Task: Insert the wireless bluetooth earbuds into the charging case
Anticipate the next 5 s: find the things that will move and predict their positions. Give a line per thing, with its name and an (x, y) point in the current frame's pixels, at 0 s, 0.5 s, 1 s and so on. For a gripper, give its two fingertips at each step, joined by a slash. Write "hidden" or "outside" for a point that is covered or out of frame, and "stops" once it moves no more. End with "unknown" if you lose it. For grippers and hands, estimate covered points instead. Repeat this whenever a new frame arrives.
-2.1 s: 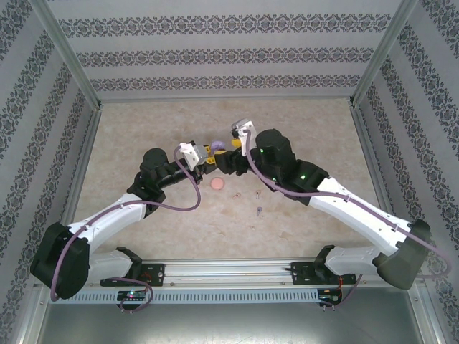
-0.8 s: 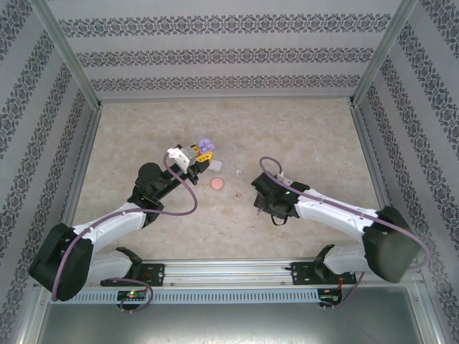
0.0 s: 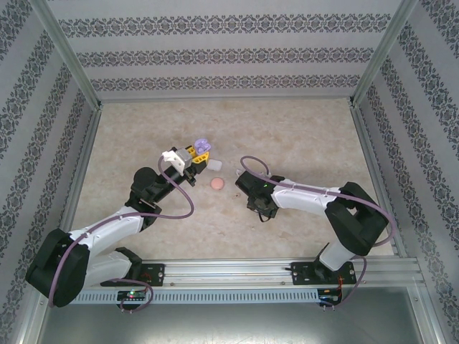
purple charging case: (202, 146) (202, 146) (202, 146) (202, 146) (202, 146) (202, 146) (202, 146) (202, 146) (205, 146) (210, 145) (215, 145)
robot's left gripper: (204, 148)/(208, 152) (204, 148)/(208, 152) (204, 148)/(208, 152) (204, 148)/(208, 152) (204, 148)/(208, 152) (204, 148)/(208, 152) (204, 148)/(208, 152) (204, 148)/(208, 151) (205, 148)/(209, 152) (214, 147)/(217, 151) (219, 148)/(221, 152)
robot's right gripper: (257, 205)/(266, 209) (258, 207)/(266, 210) (260, 208)/(265, 210) (255, 208)/(262, 211) (255, 208)/(262, 211) (256, 209)/(261, 211) (244, 199)/(249, 199) (245, 196)/(250, 196) (239, 154)/(244, 154) (235, 134)/(241, 133) (221, 137)/(228, 136)

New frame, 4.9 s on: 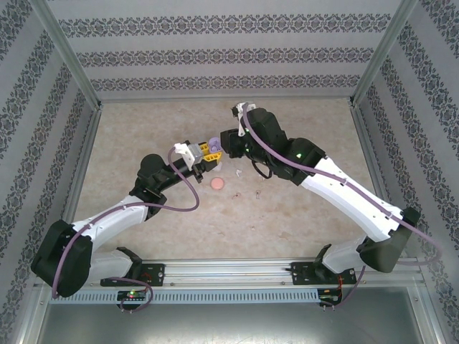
robot's left gripper: (219, 148)/(221, 152) (219, 148)/(222, 152) (219, 149)/(222, 153) (219, 149)/(222, 154) (219, 150)/(222, 154) (219, 149)/(222, 154) (220, 150)/(223, 154) (221, 148)/(224, 152) (193, 147)/(196, 148) (183, 175)/(186, 174) (175, 173)/(180, 171)
robot's right gripper: (224, 136)/(230, 135) (220, 138)/(227, 137) (220, 141)/(226, 140) (218, 144)/(224, 143) (217, 146)/(227, 143) (217, 137)/(234, 134) (212, 129)/(215, 129) (238, 146)/(243, 147) (258, 177)/(270, 180) (248, 184)/(263, 187) (239, 182)/(254, 184)

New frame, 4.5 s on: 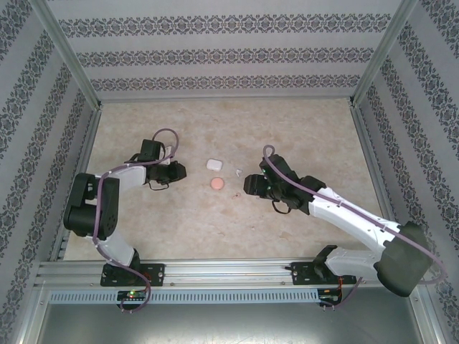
pink charging case: (217, 183) (217, 183) (217, 183) (217, 183) (217, 183) (217, 183) (217, 183) (218, 183) (219, 183) hidden (222, 143)
robot's left gripper: (183, 175)/(186, 174) (175, 173)/(180, 171) (165, 172)/(174, 168) (152, 160)/(162, 155) (148, 143)/(159, 137) (149, 135)/(159, 129) (149, 135)/(159, 129) (149, 135)/(160, 130) (152, 136)/(163, 131) (171, 150)/(182, 148) (197, 155)/(206, 158)
robot's right gripper: (248, 184)/(262, 187) (239, 182)/(254, 184) (233, 178)/(250, 179) (226, 175)/(245, 176) (213, 177)/(232, 177) (212, 179)/(230, 173) (213, 186)/(228, 180) (212, 187)/(227, 181) (214, 186)/(225, 183) (215, 157)/(226, 159) (219, 137)/(227, 146)

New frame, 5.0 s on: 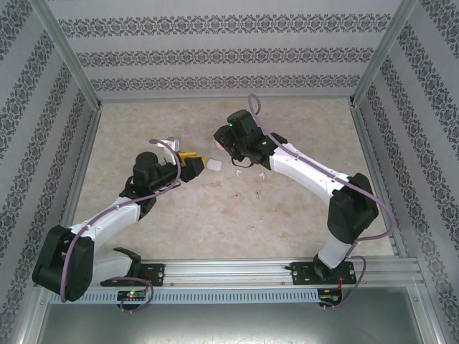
pink charging case: (222, 143) (217, 141) (213, 140) (212, 139) (212, 138) (212, 137) (213, 135) (214, 133) (215, 133) (218, 135) (222, 142)
robot's left gripper: (197, 155)/(206, 158) (206, 151)/(213, 154) (208, 145)/(214, 148) (210, 143)/(213, 145) (209, 141)/(214, 143) (210, 141)/(213, 142) (212, 139)/(213, 140) (211, 134)/(215, 137) (213, 134)/(214, 135) (216, 138)/(218, 139) (222, 141)/(223, 142)
robot's right gripper: (219, 137)/(227, 146) (214, 136)/(220, 145) (210, 136)/(217, 146) (210, 134)/(216, 144) (209, 133)/(215, 143) (209, 132)/(214, 142) (211, 130)/(215, 141) (210, 128)/(214, 138) (211, 127)/(215, 138) (225, 126)/(232, 142) (245, 148)/(259, 152)

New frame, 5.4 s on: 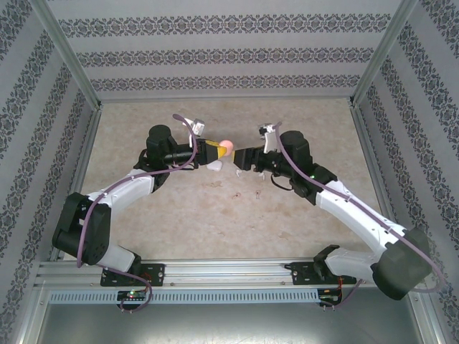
pink charging case: (225, 148) (225, 148) (225, 149) (224, 148) (223, 147) (223, 147) (224, 147) (224, 148) (223, 147) (224, 144) (226, 138)
robot's left gripper: (225, 148)/(225, 149) (224, 150)/(225, 151) (224, 150)/(225, 151) (224, 150)/(224, 151) (222, 148)/(223, 149) (223, 149)/(223, 150) (223, 149)/(223, 150) (223, 149)/(223, 150) (223, 148)/(223, 150) (222, 144)/(224, 147) (211, 122)/(218, 128)
robot's right gripper: (233, 154)/(246, 152) (232, 150)/(243, 148) (238, 154)/(248, 154) (226, 147)/(235, 146) (236, 154)/(245, 155) (233, 155)/(239, 154) (227, 153)/(231, 152) (227, 151)/(230, 150) (228, 148)/(229, 148) (227, 146)/(228, 146) (232, 140)/(233, 140)

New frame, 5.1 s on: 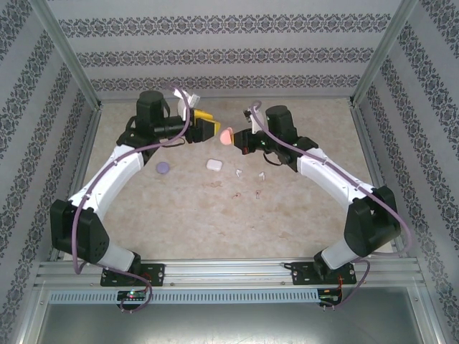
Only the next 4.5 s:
pink charging case: (227, 137) (228, 141) (224, 145) (223, 145) (219, 141) (199, 126) (184, 118) (182, 118) stops
robot's left gripper: (212, 119)/(220, 126) (218, 143)/(222, 149) (220, 146)/(223, 151) (222, 149)/(223, 151) (222, 149)/(222, 150) (200, 129)/(202, 130) (185, 121)/(188, 122) stops
robot's right gripper: (232, 138)/(233, 138) (235, 141)/(235, 141) (230, 145)/(230, 145) (228, 144)/(229, 144) (229, 143)/(237, 138) (238, 174)/(252, 174) (234, 189)/(245, 195) (235, 192)/(243, 197) stops

